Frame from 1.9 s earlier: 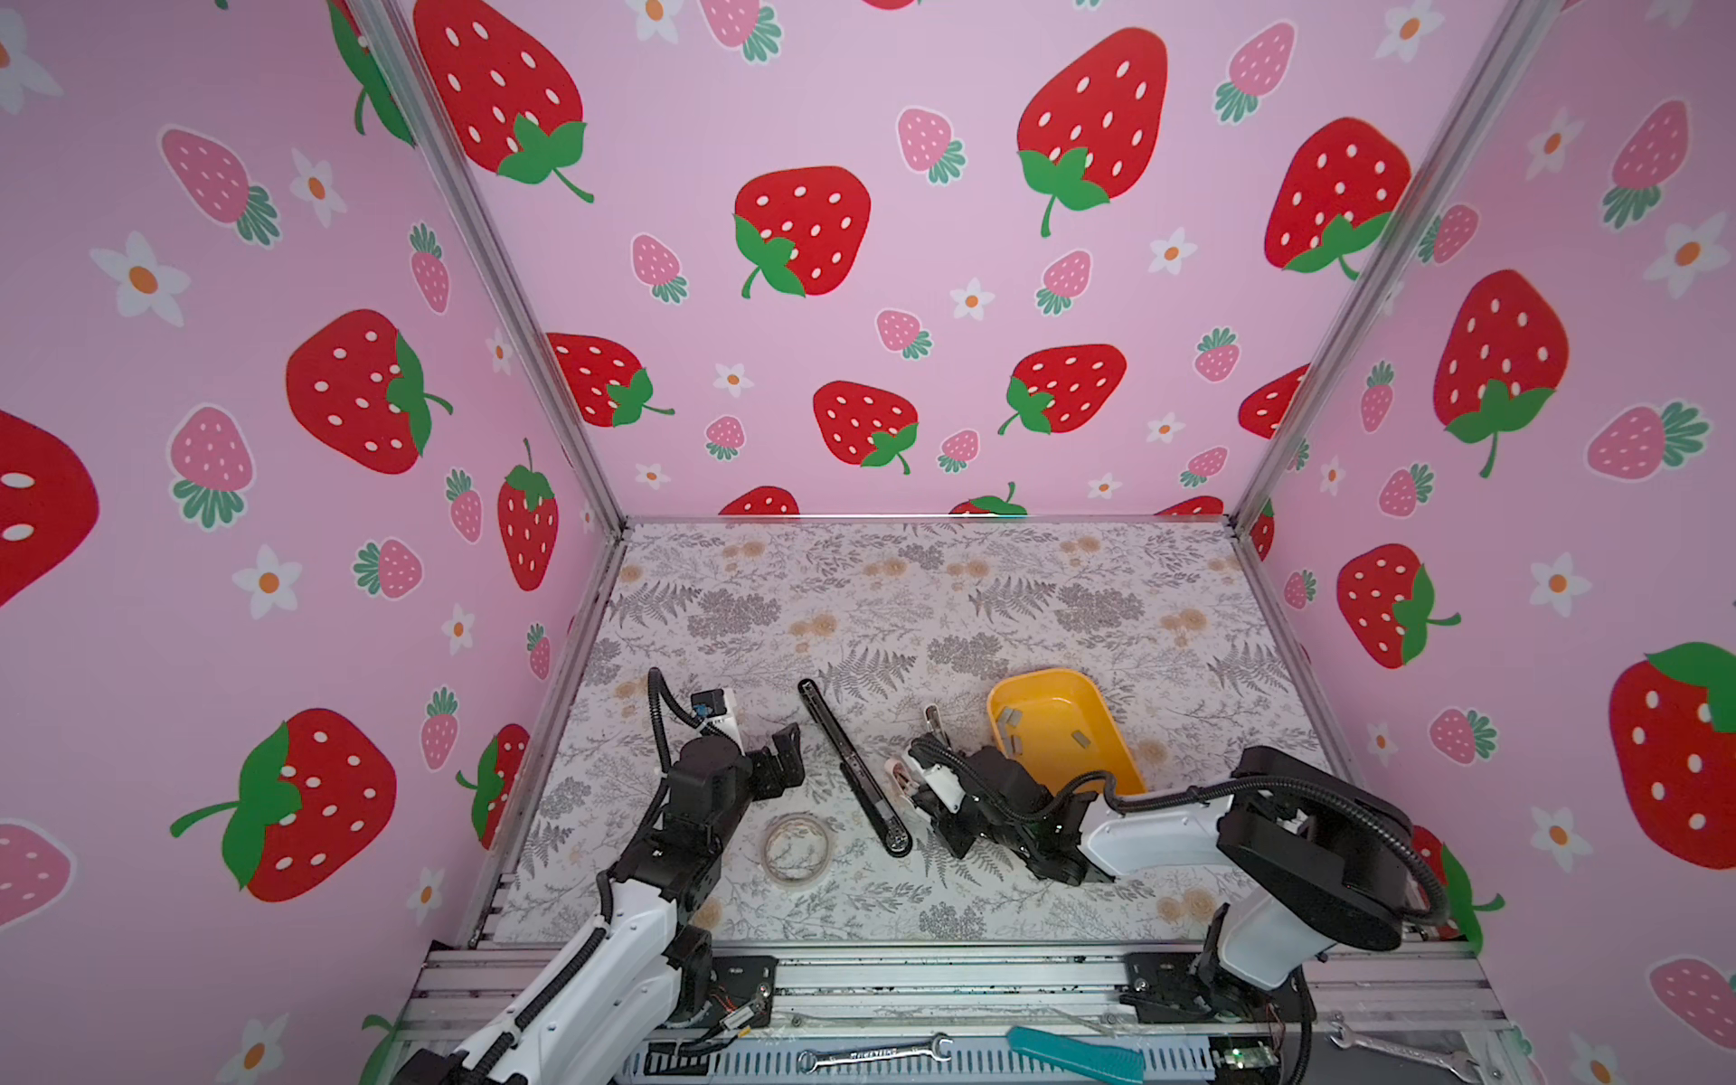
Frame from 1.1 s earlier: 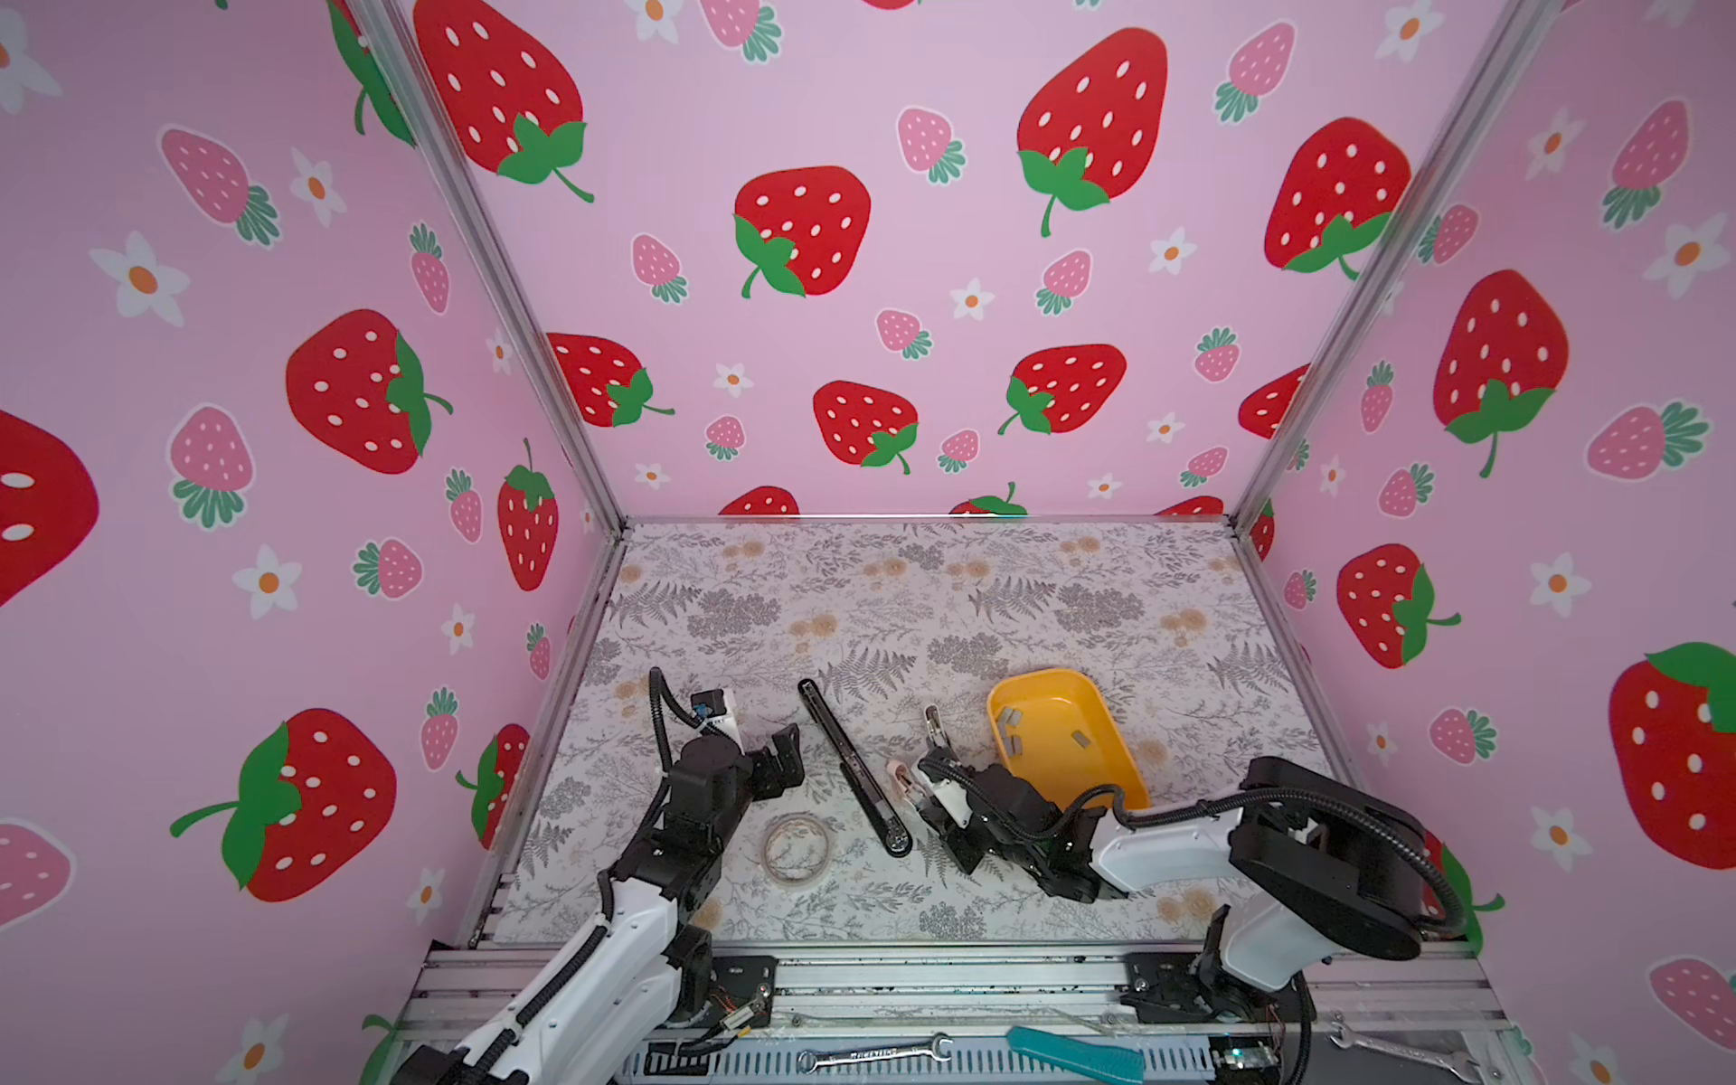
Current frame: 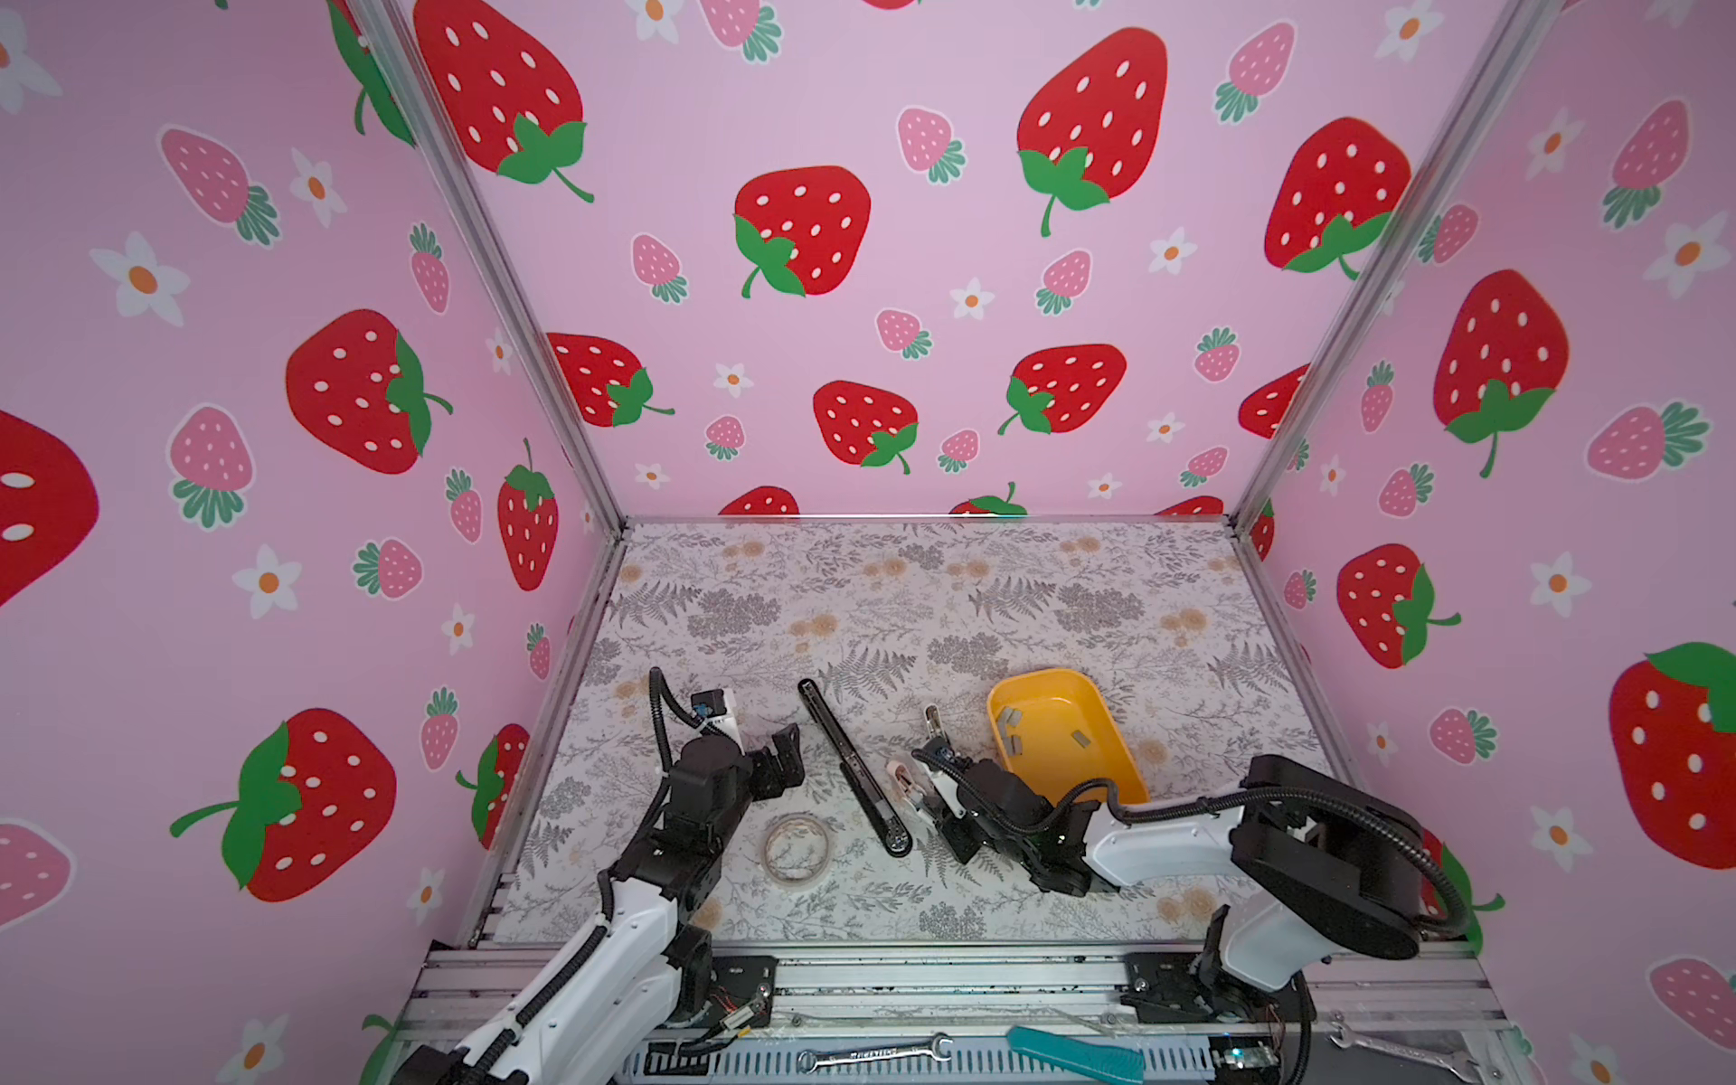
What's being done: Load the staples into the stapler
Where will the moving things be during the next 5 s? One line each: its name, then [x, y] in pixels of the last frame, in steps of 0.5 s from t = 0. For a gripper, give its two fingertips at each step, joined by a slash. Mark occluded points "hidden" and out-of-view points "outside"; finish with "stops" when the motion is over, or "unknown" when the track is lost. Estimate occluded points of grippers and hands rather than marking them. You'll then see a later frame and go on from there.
right gripper: [920, 800]/[928, 808] [973, 773]/[980, 781] [1026, 746]/[1032, 754] [1048, 727]/[1055, 736] [1026, 729]/[1035, 738] [1012, 738]/[1023, 748] stops

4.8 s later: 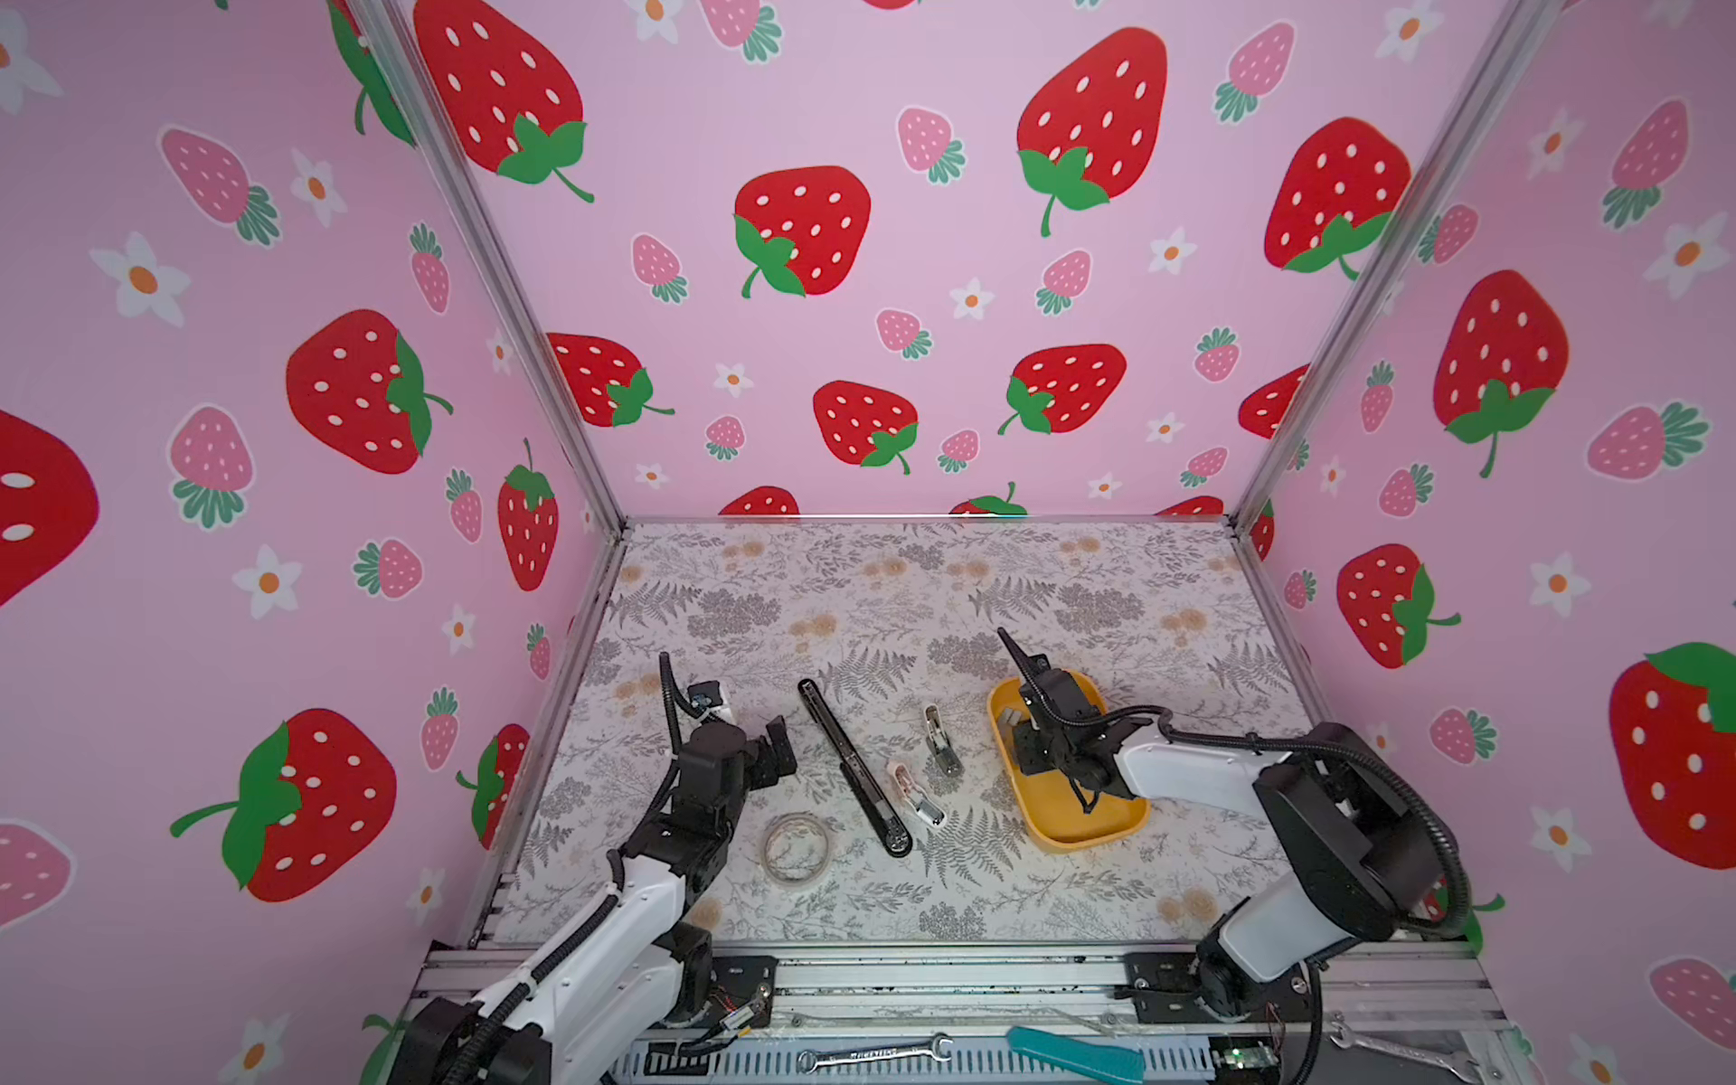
right gripper: [1015, 749]/[1023, 757] [1016, 751]/[1024, 759] [1017, 754]/[1025, 762] [1031, 741]/[1036, 749] [966, 757]/[971, 765] [949, 765]/[955, 773] stops

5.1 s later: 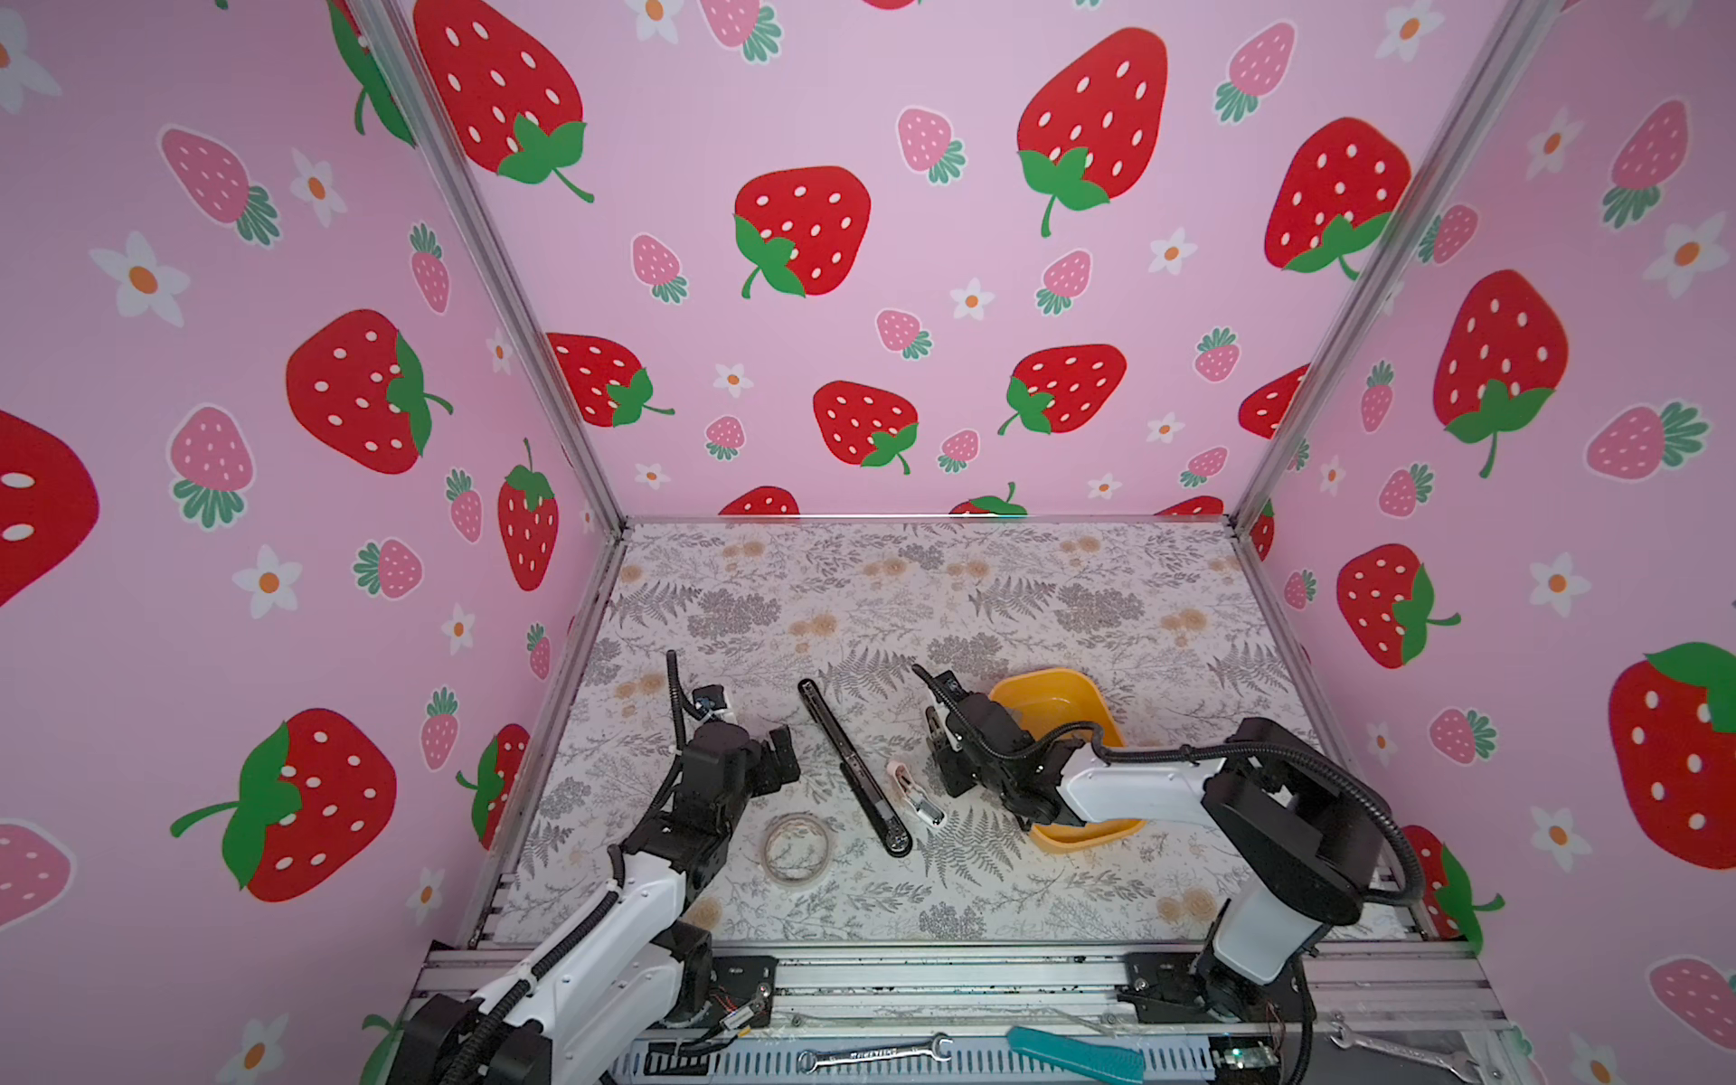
left gripper: [770, 732]/[789, 727] [770, 732]/[789, 727] [770, 732]/[789, 727] [770, 732]/[789, 727] [770, 732]/[789, 727] [768, 730]/[789, 726] [757, 721]/[787, 719] [745, 702]/[778, 701] [739, 679]/[769, 676] [755, 672]/[785, 666] [757, 667]/[790, 659]
right gripper: [938, 762]/[944, 770] [943, 764]/[948, 772] [947, 766]/[952, 775] [951, 767]/[957, 775] [955, 764]/[962, 774] [955, 763]/[965, 778] [942, 764]/[962, 802] [933, 794]/[960, 821] [922, 837]/[953, 830] [894, 834]/[921, 820] [876, 838]/[905, 821]

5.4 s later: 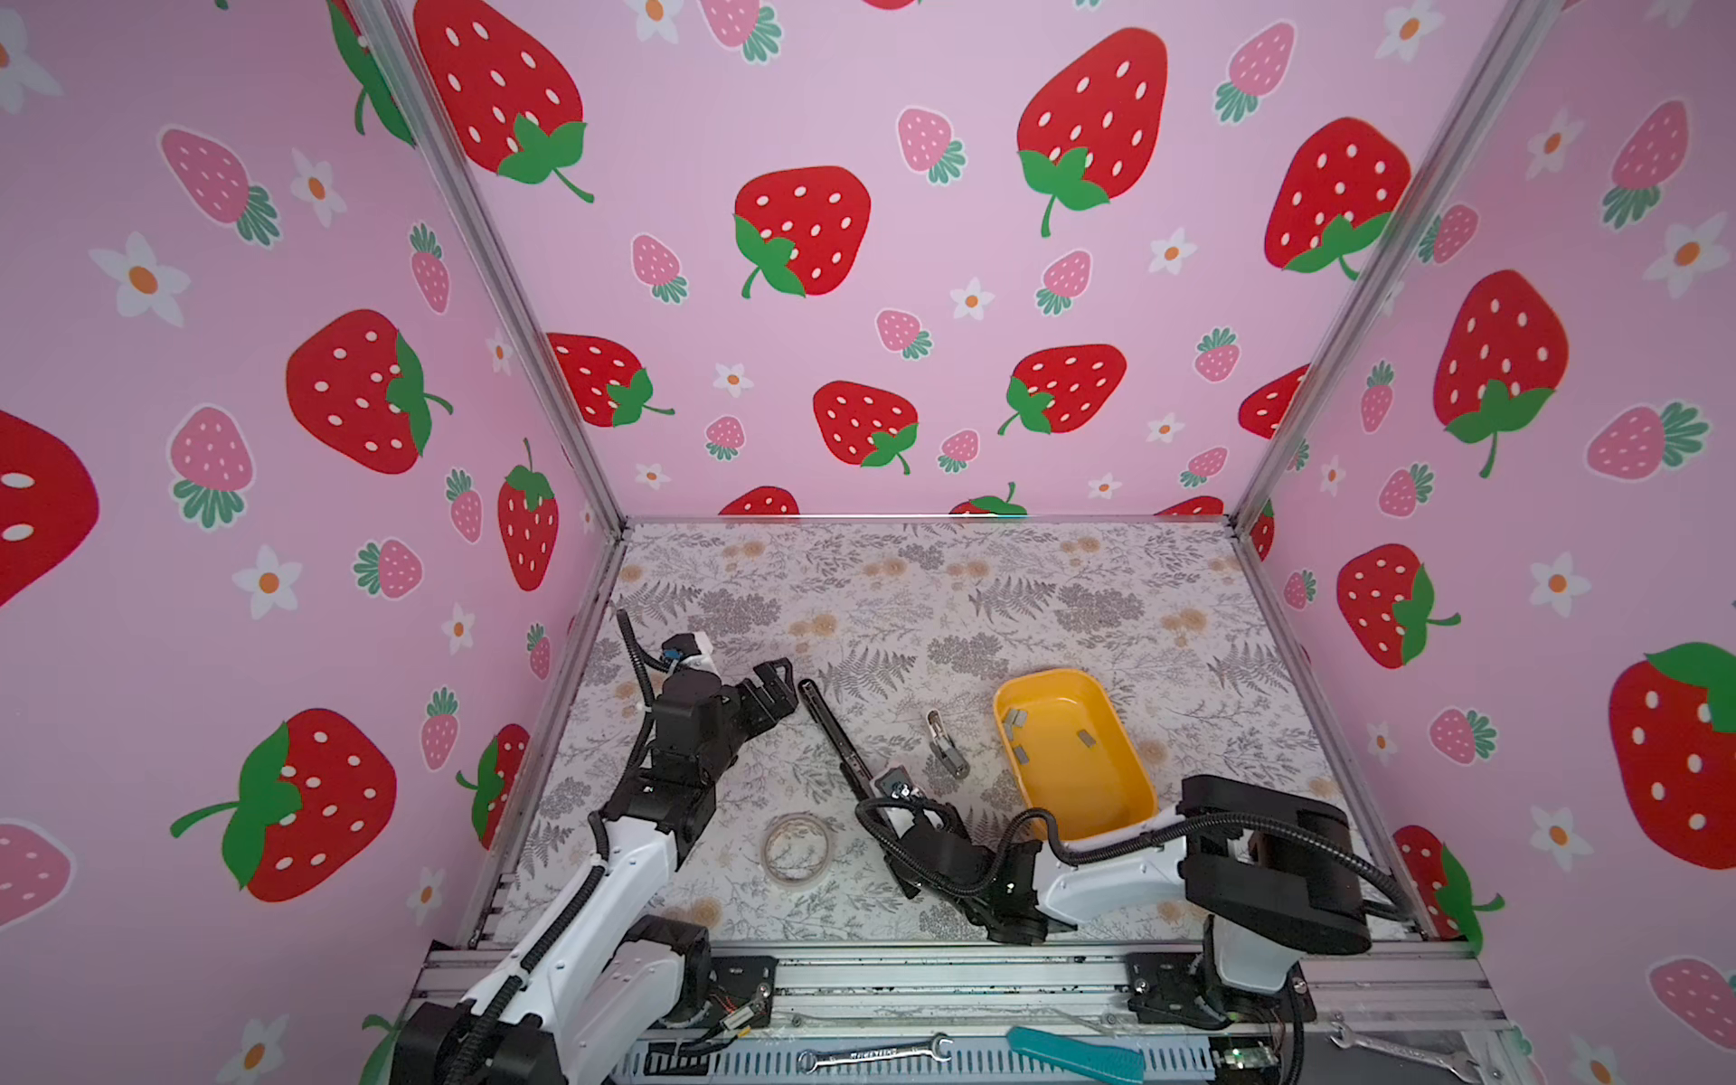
black stapler: [854, 768] [854, 768] [854, 768] [849, 775] [844, 782] [842, 787] [846, 789] [850, 791] [853, 801] [857, 825] [868, 835]
left gripper: [759, 667]/[792, 659] [759, 667]/[792, 659] [768, 670]/[798, 665] [777, 674]/[808, 673] [786, 678]/[818, 681] [797, 682]/[829, 686] [808, 683]/[840, 686] [820, 685]/[851, 686] [827, 699]/[857, 700] [827, 732]/[857, 735] [845, 745]/[875, 747]
right gripper: [876, 835]/[903, 819] [876, 833]/[903, 819] [876, 833]/[903, 819] [873, 836]/[899, 822] [870, 839]/[895, 825] [869, 841]/[893, 828] [872, 842]/[895, 829] [875, 843]/[897, 829] [881, 851]/[903, 837] [892, 868]/[914, 854] [902, 874]/[924, 860]

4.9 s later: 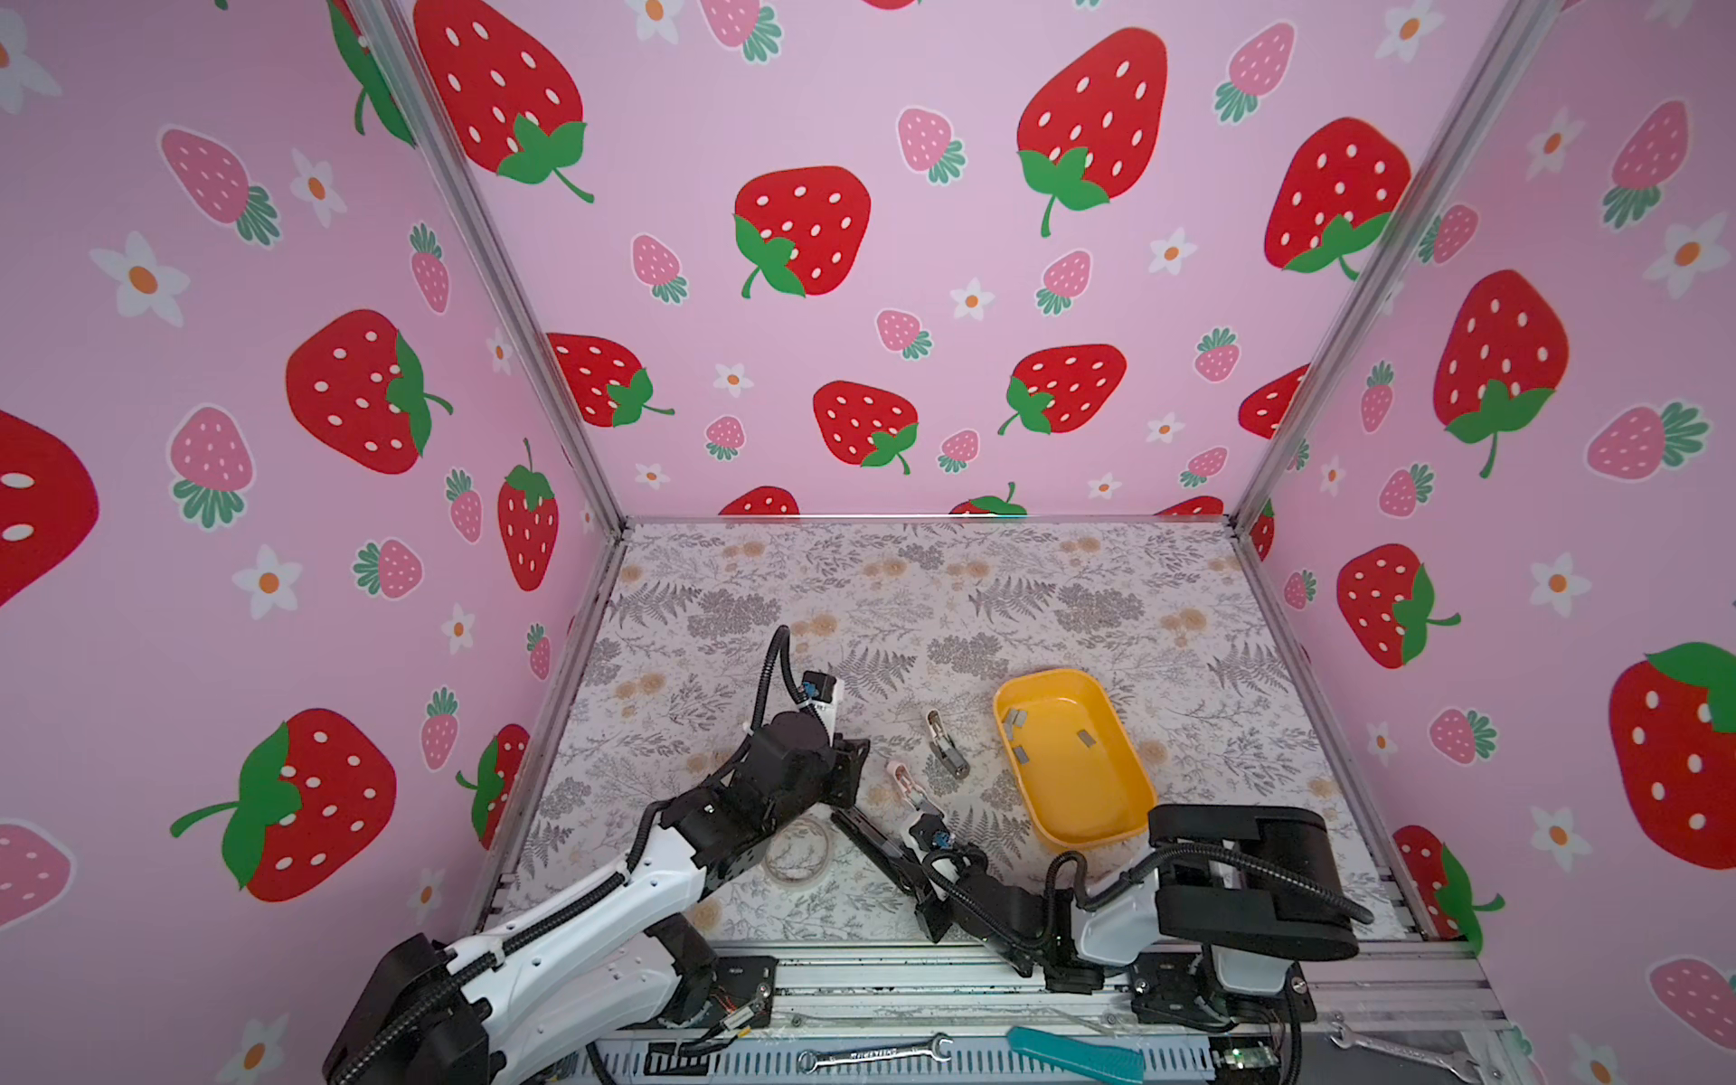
left gripper: [841, 741]/[871, 743] [862, 762]/[890, 762] [879, 797]/[903, 803] [879, 815]/[902, 828] [872, 808]/[892, 823] [857, 784]/[879, 792] [862, 797]/[886, 817] [852, 798]/[878, 824] [860, 795]/[885, 822] [869, 795]/[894, 822] [876, 795]/[901, 822]

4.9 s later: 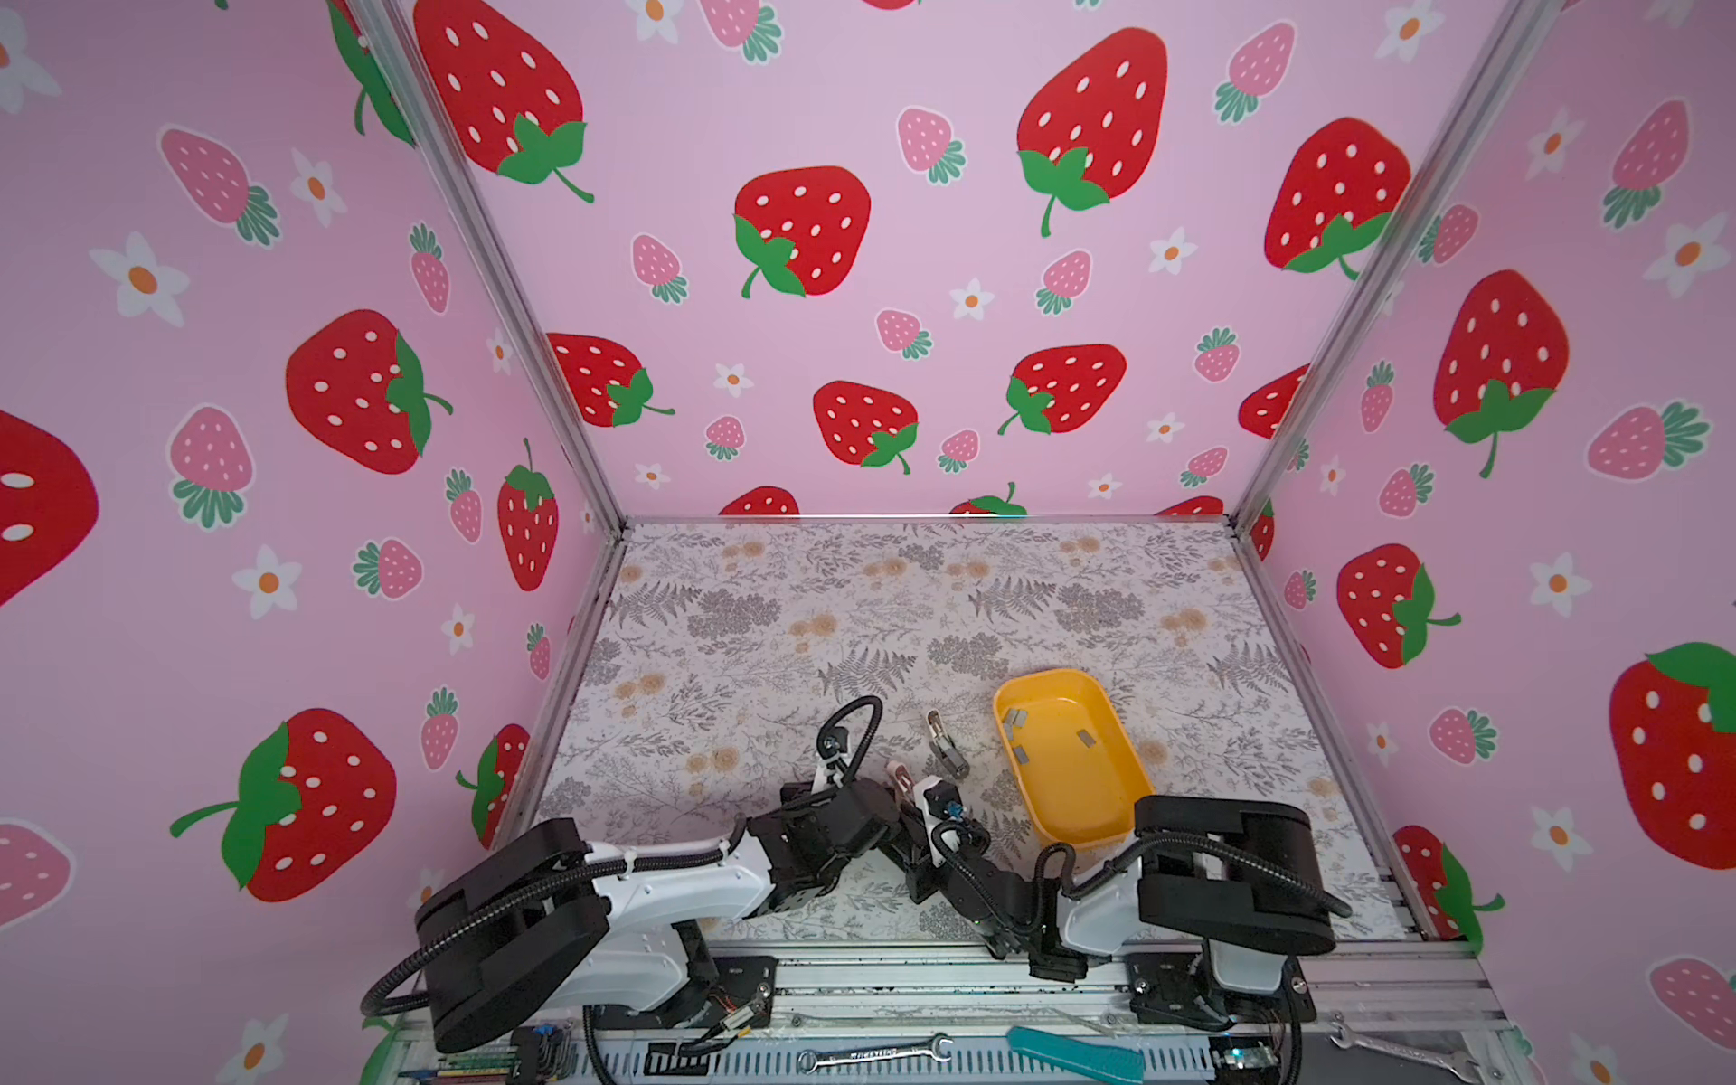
black stapler: [890, 833] [889, 832] [880, 827] [865, 800] [834, 750] [818, 727] stops
left gripper: [876, 795]/[901, 822] [872, 792]/[897, 818] [817, 757]/[839, 759] [756, 746]/[779, 737] [722, 752]/[746, 739] [718, 759]/[742, 744] [723, 762]/[747, 746] [730, 762]/[754, 746] [737, 760]/[763, 746] [744, 757]/[771, 746] [798, 735]/[825, 730]
right gripper: [903, 857]/[925, 844] [902, 857]/[924, 843] [889, 849]/[911, 836] [866, 824]/[890, 812] [830, 774]/[854, 763] [812, 753]/[845, 742] [854, 760]/[892, 753] [903, 784]/[944, 776] [909, 801]/[945, 789] [916, 818]/[946, 803] [917, 830]/[947, 811]

